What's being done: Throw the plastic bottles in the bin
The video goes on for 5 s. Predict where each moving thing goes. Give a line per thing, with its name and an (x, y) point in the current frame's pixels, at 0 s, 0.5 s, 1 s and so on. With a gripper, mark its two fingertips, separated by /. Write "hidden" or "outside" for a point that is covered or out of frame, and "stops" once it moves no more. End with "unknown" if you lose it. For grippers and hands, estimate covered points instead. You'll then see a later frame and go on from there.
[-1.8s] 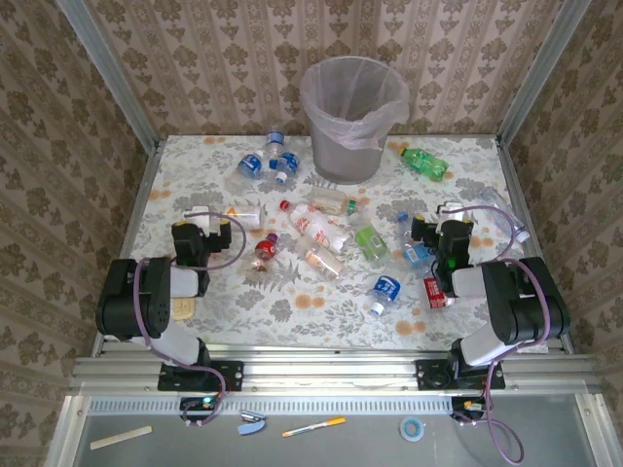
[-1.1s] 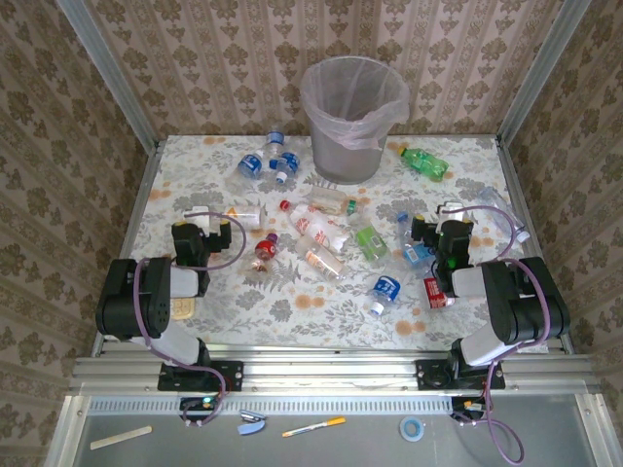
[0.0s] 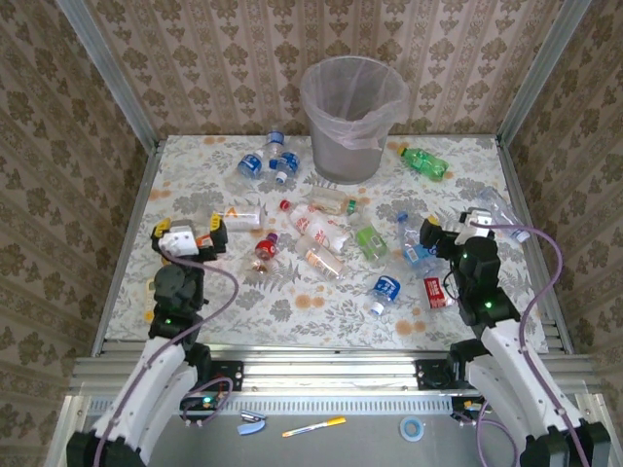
clear bottle with lime green label: (369, 240) (369, 240) (369, 240) (369, 240) (370, 240) (371, 237) (376, 209) (399, 174) (409, 126) (383, 69) hidden
white-capped bottle with dark blue label: (387, 286) (387, 286) (387, 286) (387, 286) (388, 286) (388, 286) (383, 283) (374, 279) stops
robot's left gripper: (171, 219)/(212, 215) (196, 211)/(236, 215) (202, 223)/(239, 244) (187, 238)/(226, 262) (185, 237)/(225, 258) (182, 236)/(223, 256) (183, 236)/(224, 255) (183, 236)/(224, 254) (184, 236)/(225, 253) (185, 235)/(226, 252) (193, 233)/(232, 250)
robot's right gripper: (432, 218)/(470, 223) (412, 239)/(446, 244) (386, 264)/(420, 262) (361, 249)/(391, 239) (362, 249)/(386, 241) (362, 247)/(377, 243) (368, 233)/(383, 229) (388, 188)/(405, 182) (395, 139)/(415, 131) (374, 64)/(394, 58) (349, 100)/(381, 100)

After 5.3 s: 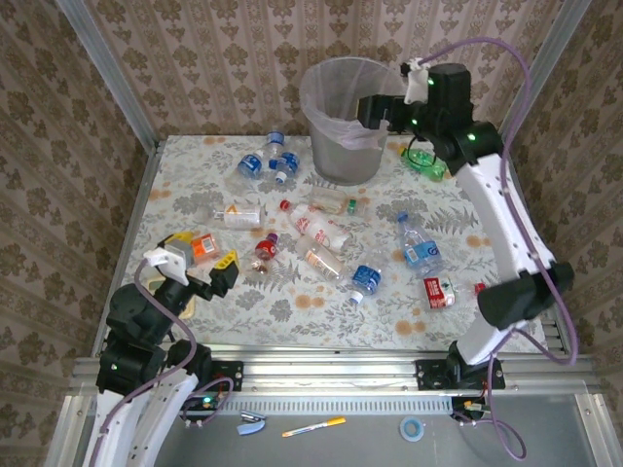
purple-capped bottle with red label: (262, 257) (262, 257) (262, 257) (262, 257) (262, 257) (263, 257) (264, 257) (273, 244) (288, 231) (286, 190) (272, 128)
robot's left gripper: (194, 233)/(232, 250) (200, 230)/(238, 240) (210, 230)/(246, 229) (221, 242)/(256, 243) (238, 254)/(272, 260) (245, 259)/(275, 264) (253, 257)/(275, 261) (261, 249)/(281, 254) (282, 240)/(301, 254) (281, 192)/(304, 208) (261, 123)/(290, 140)
robot's right gripper: (362, 105)/(397, 105) (371, 166)/(402, 159) (381, 206)/(411, 195) (380, 224)/(410, 214) (378, 230)/(407, 221) (378, 235)/(408, 225) (378, 237)/(407, 228) (378, 239)/(407, 231) (370, 232)/(397, 227) (373, 231)/(401, 225) (375, 229)/(404, 223)

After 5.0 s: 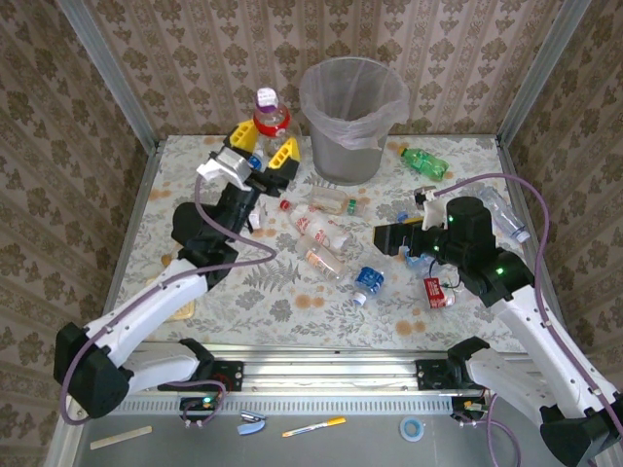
purple-capped bottle with red label: (272, 128) (310, 166) (349, 203) (367, 235) (369, 250) (373, 251) (400, 211) (404, 144) (355, 77) hidden hidden
white-capped bottle with dark blue label: (371, 278) (370, 278) (370, 278) (375, 295) (374, 307) (379, 310) (400, 314) (411, 317) (401, 315) (391, 312) (402, 315)
red-capped clear water bottle with red label: (452, 291) (452, 291) (452, 291) (457, 298) (463, 302) (468, 298) stops
blue-capped bottle with light blue label: (418, 246) (418, 246) (418, 246) (430, 245) (439, 245) stops
red-capped bottle with white and red label: (316, 227) (316, 227) (316, 227) (309, 223) stops
robot's left gripper: (261, 122)/(290, 139) (271, 63)/(300, 77) (320, 62)/(353, 72) (278, 78)/(316, 89) (274, 182)/(307, 194) (252, 200)/(286, 213) (234, 214)/(270, 226) (221, 220)/(258, 231) (223, 227)/(259, 238) (249, 234)/(283, 247) (269, 241)/(300, 260)
robot's right gripper: (375, 229)/(404, 223) (376, 225)/(406, 216) (376, 228)/(406, 219) (374, 233)/(405, 229) (365, 257)/(396, 262) (359, 253)/(383, 257) (372, 210)/(394, 209) (378, 128)/(405, 122) (363, 117)/(396, 122) (389, 193)/(421, 199) (382, 299)/(414, 304)

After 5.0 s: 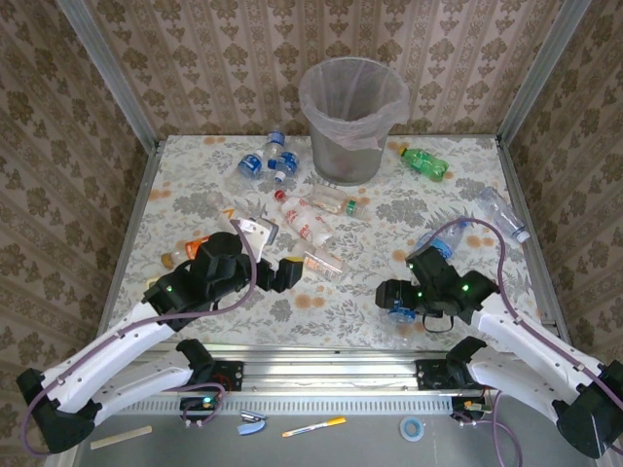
white-capped bottle with dark blue label: (402, 315) (406, 317) (391, 292) (383, 234) (392, 183) (392, 140) (383, 104) (368, 106) (354, 108) (348, 118) hidden
robot's left gripper: (269, 241)/(300, 260) (260, 237)/(293, 255) (250, 239)/(284, 257) (240, 242)/(274, 260) (237, 243)/(271, 260) (235, 244)/(269, 261) (190, 238)/(229, 253) (163, 236)/(206, 246) (178, 232)/(220, 247) (179, 236)/(220, 251) (192, 242)/(230, 260)
robot's right gripper: (381, 298)/(414, 303) (391, 318)/(418, 323) (377, 297)/(398, 301) (363, 239)/(382, 239) (374, 181)/(396, 175) (378, 140)/(402, 130) (369, 92)/(396, 81) (387, 47)/(415, 39) (356, 60)/(389, 61) (389, 74)/(430, 73) (407, 165)/(447, 166)

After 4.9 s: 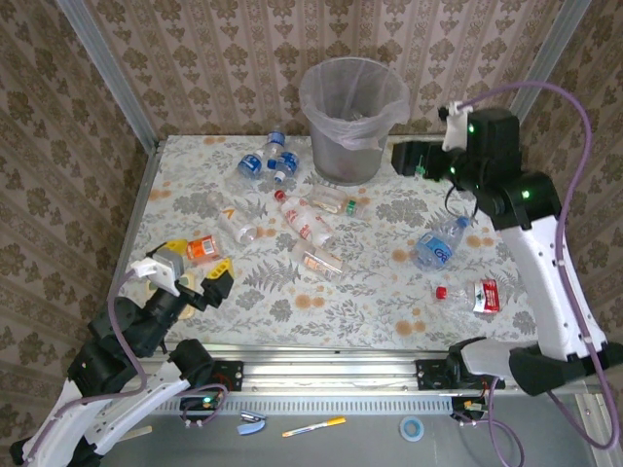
red-capped clear water bottle with red label: (471, 296) (471, 296) (471, 296) (471, 295) (471, 293) (474, 283) (465, 258) (425, 235) (386, 231) (386, 229) (384, 220)
robot's left gripper: (189, 241)/(228, 259) (198, 242)/(235, 262) (201, 245)/(237, 265) (192, 247)/(230, 264) (188, 249)/(227, 264) (193, 248)/(231, 263) (264, 236)/(295, 259) (330, 243)/(351, 275) (365, 239)/(380, 261) (378, 251)/(384, 260) (374, 244)/(379, 252)
robot's right gripper: (399, 148)/(439, 147) (419, 216)/(455, 228) (446, 253)/(477, 277) (464, 265)/(482, 298) (462, 273)/(474, 304) (465, 274)/(473, 295) (471, 254)/(479, 272) (411, 225)/(421, 236) (376, 232)/(389, 237) (375, 230)/(388, 235) (372, 231)/(397, 236)

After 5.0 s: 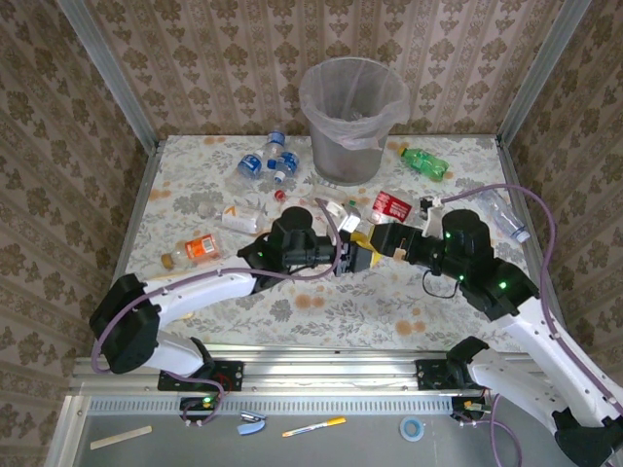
red-capped clear water bottle with red label: (384, 220) (305, 156) (339, 101) (348, 102) hidden hidden hidden hidden hidden hidden hidden
robot's left gripper: (375, 245)/(380, 252) (305, 179)/(315, 188) (305, 113)/(316, 120) (302, 91)/(332, 98) (204, 122)/(245, 145) (218, 186)/(253, 208) (212, 211)/(246, 234) (205, 222)/(240, 244) (198, 226)/(234, 248) stops
robot's right gripper: (371, 231)/(397, 236) (394, 236)/(423, 235) (396, 240)/(428, 238) (395, 241)/(428, 239) (401, 251)/(435, 254) (423, 257)/(455, 274) (423, 257)/(451, 279) (427, 249)/(452, 272) (423, 245)/(446, 266) (426, 244)/(443, 260) (429, 243)/(444, 257)

